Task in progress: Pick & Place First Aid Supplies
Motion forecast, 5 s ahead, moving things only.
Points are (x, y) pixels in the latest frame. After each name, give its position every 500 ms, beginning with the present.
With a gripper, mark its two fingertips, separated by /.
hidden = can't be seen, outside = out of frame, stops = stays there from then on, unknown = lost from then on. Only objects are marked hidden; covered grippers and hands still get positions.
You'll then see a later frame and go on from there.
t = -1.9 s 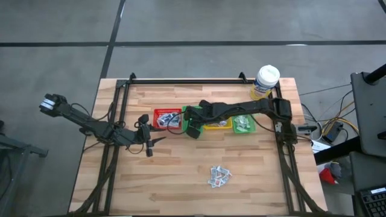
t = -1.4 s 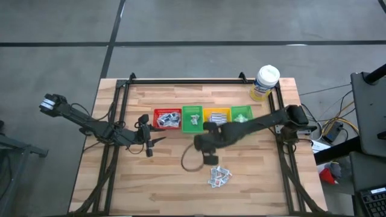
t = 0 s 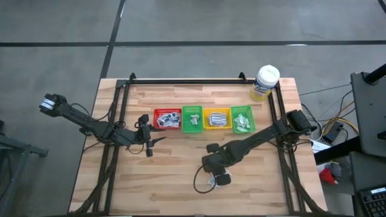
small white medicine packet: hidden hidden hidden (213, 174) (212, 174) (211, 174) (208, 175) (204, 174) (202, 172) stops
robot's right gripper: (212, 171)/(211, 166) (212, 169)/(211, 165) (213, 170)/(212, 166) (213, 169)/(212, 167) (211, 170)/(210, 166) (210, 169)/(210, 167) (210, 168)/(210, 168) (209, 168)/(209, 168) (205, 164)/(205, 164) stops

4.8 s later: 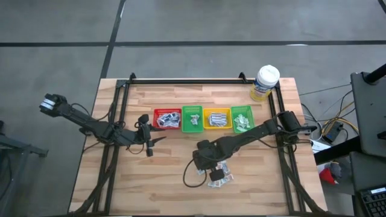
robot's right gripper: (204, 165)/(204, 165) (207, 167)/(205, 163) (207, 166)/(206, 164) (206, 164)/(206, 164) (198, 143)/(198, 143) (198, 122)/(198, 122) (196, 125)/(196, 125) (197, 126)/(197, 126) (197, 125)/(197, 125) (196, 126)/(196, 122) (212, 133)/(212, 129)

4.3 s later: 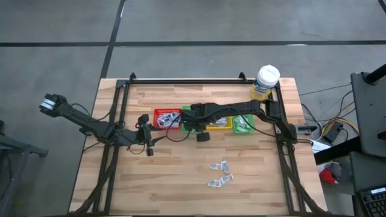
robot's right gripper: (197, 126)/(197, 124) (205, 127)/(205, 123) (218, 145)/(218, 142) (227, 157)/(226, 155) (229, 159)/(230, 155) (226, 166)/(229, 161) (227, 165)/(231, 161) (227, 168)/(230, 164) stops

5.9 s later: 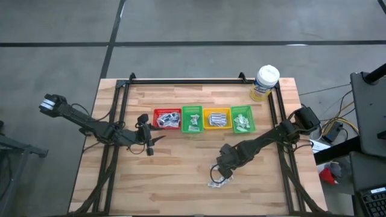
small white medicine packet: hidden hidden hidden (209, 160) (193, 146) (192, 121) (193, 113) hidden hidden hidden hidden
robot's left gripper: (164, 129)/(166, 135) (164, 129)/(166, 135) (164, 129)/(166, 135) (164, 129)/(166, 135) (164, 129)/(166, 135) (165, 129)/(166, 135) (164, 132)/(165, 139) (162, 134)/(161, 140) stops
robot's right gripper: (232, 164)/(232, 164) (234, 160)/(234, 160) (233, 159)/(233, 159) (211, 162)/(211, 162) (193, 148)/(193, 148) (190, 119)/(191, 119) (194, 109)/(194, 109) (194, 109)/(194, 109) (195, 116)/(195, 116) (195, 118)/(195, 118) (194, 120)/(194, 119)

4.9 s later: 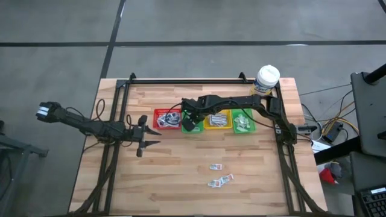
robot's right gripper: (195, 119)/(195, 119) (192, 120)/(194, 118) (203, 131)/(204, 128) (211, 154)/(211, 151) (221, 161)/(220, 159) (216, 164)/(215, 161) (214, 165)/(213, 163) stops

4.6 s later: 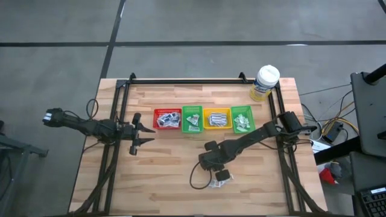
robot's right gripper: (213, 167)/(211, 163) (213, 166)/(212, 164) (212, 165)/(212, 165) (204, 159)/(204, 159) (190, 129)/(190, 129) (191, 106)/(191, 106) (190, 109)/(190, 109) (190, 115)/(190, 115) (191, 117)/(191, 117) stops

